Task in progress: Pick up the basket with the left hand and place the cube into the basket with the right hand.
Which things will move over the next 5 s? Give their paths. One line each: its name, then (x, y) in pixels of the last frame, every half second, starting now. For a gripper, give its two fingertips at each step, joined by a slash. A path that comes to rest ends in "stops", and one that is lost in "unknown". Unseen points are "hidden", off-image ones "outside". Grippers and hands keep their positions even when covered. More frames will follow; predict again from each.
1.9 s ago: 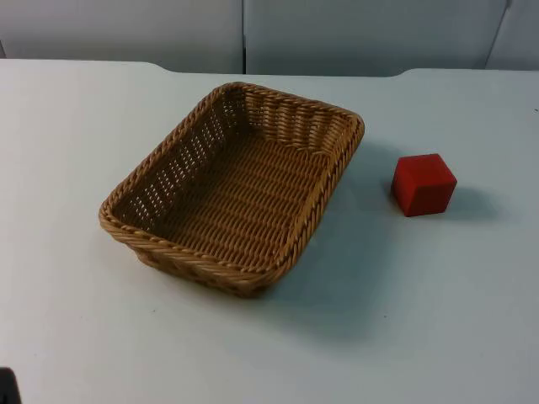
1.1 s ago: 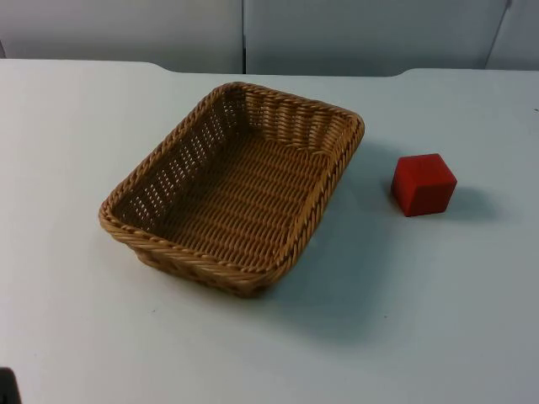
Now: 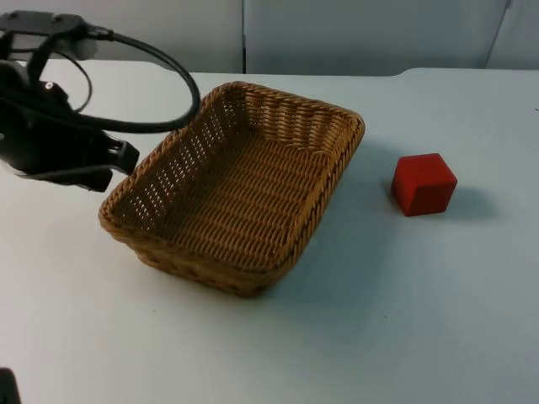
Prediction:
brown wicker basket: (234, 187) (234, 187) (234, 187) (242, 180) (180, 81) (167, 61) (169, 73) (160, 113) (162, 127) (163, 135) (163, 135)
robot's left gripper: (105, 188)/(105, 188) (147, 111)/(185, 125) (142, 168)/(176, 185) (160, 189)/(171, 193) (108, 72)/(117, 70) (102, 83)/(111, 79) (101, 85)/(110, 80) (88, 126)/(97, 122) (91, 138)/(100, 134) (92, 146)/(101, 142) (93, 146)/(101, 143)

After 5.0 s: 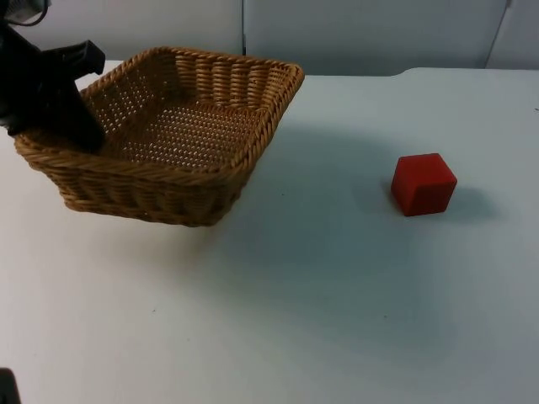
brown wicker basket: (163, 135) (158, 128) (154, 121) (152, 119) (151, 118) (150, 117) (149, 116) (147, 112) stops
robot's left gripper: (93, 146)/(101, 143) (90, 142)/(99, 139) (82, 131)/(91, 128) (81, 131)/(90, 127) (81, 131)/(90, 127) (81, 131)/(90, 127) (77, 125)/(86, 121) stops
robot's right gripper: outside outside outside outside outside (439, 157)/(490, 143) (415, 144)/(467, 138) (418, 153)/(472, 153) (388, 170)/(441, 171) (397, 193)/(442, 192) (392, 114)/(429, 116)

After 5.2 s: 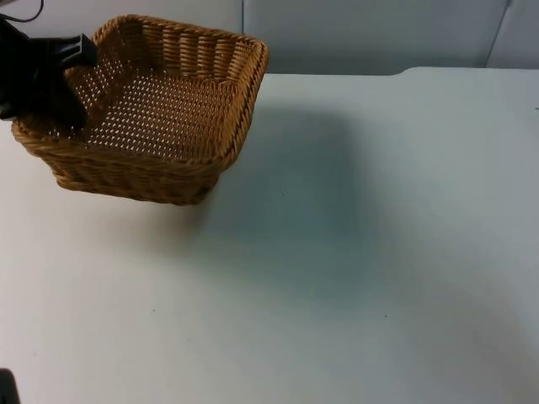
brown wicker basket: (145, 109) (144, 109) (138, 102) (138, 103) (137, 105) (137, 105) (137, 105) (131, 98) (119, 84) (162, 123) (207, 166)
red cube: hidden hidden (165, 26) (159, 56) (179, 107) (179, 106) (179, 106) (171, 99) (158, 85) (200, 123) (241, 162)
robot's left gripper: (75, 122)/(84, 119) (74, 121)/(83, 118) (69, 115)/(78, 112) (69, 114)/(78, 112) (69, 117)/(78, 114) (69, 117)/(78, 114) (68, 116)/(78, 114) (63, 110)/(72, 107) (50, 95)/(59, 92) (85, 132)/(93, 129) (148, 194)/(155, 190)
robot's right gripper: outside outside (140, 24)/(177, 37) (152, 64)/(188, 69) (154, 65)/(203, 69) outside outside outside outside outside outside

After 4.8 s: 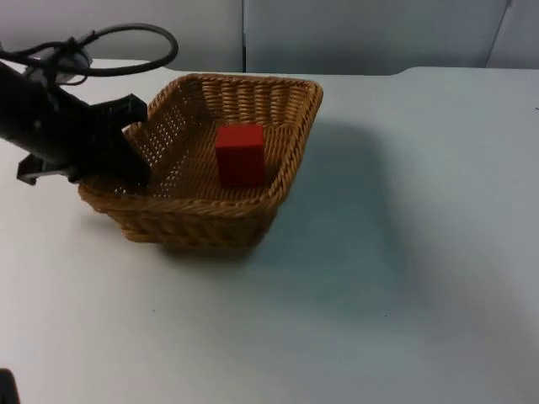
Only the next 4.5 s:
brown wicker basket: (206, 159) (209, 176) (213, 176) stops
red cube: (240, 156) (242, 173) (245, 175) stops
robot's left gripper: (138, 181)/(145, 177) (141, 208)/(149, 205) (141, 197)/(166, 187) (74, 89)/(105, 88) outside outside stops

